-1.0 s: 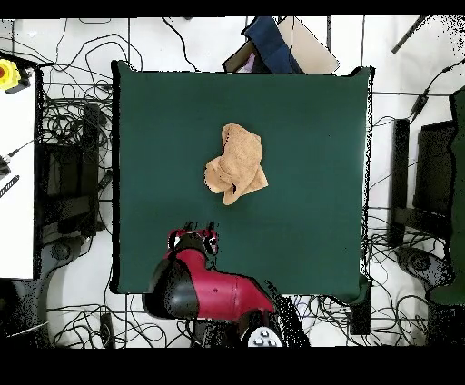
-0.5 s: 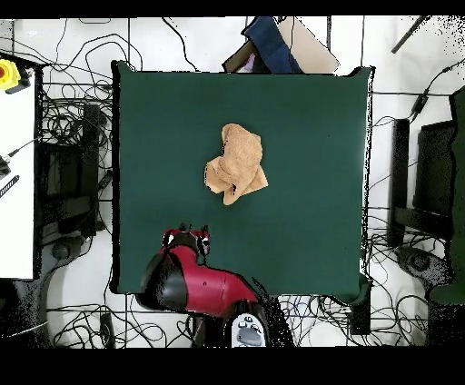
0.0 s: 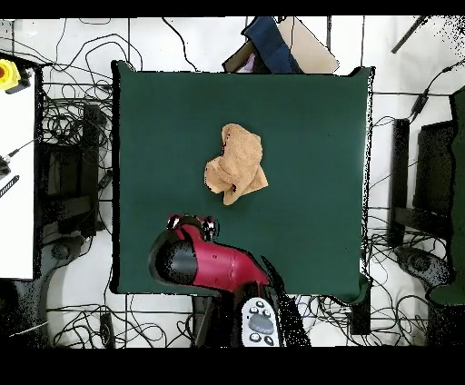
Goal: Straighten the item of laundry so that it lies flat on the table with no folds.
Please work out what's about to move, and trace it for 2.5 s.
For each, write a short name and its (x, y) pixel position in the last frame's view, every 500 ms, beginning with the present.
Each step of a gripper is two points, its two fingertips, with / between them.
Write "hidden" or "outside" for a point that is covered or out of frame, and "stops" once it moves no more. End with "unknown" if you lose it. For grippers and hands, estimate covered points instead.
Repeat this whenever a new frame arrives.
gripper: (192, 214)/(205, 215) (191, 204)/(206, 205) (206, 165)/(220, 166) (211, 167)/(224, 167) (214, 190)/(226, 190) (225, 190)/(237, 189)

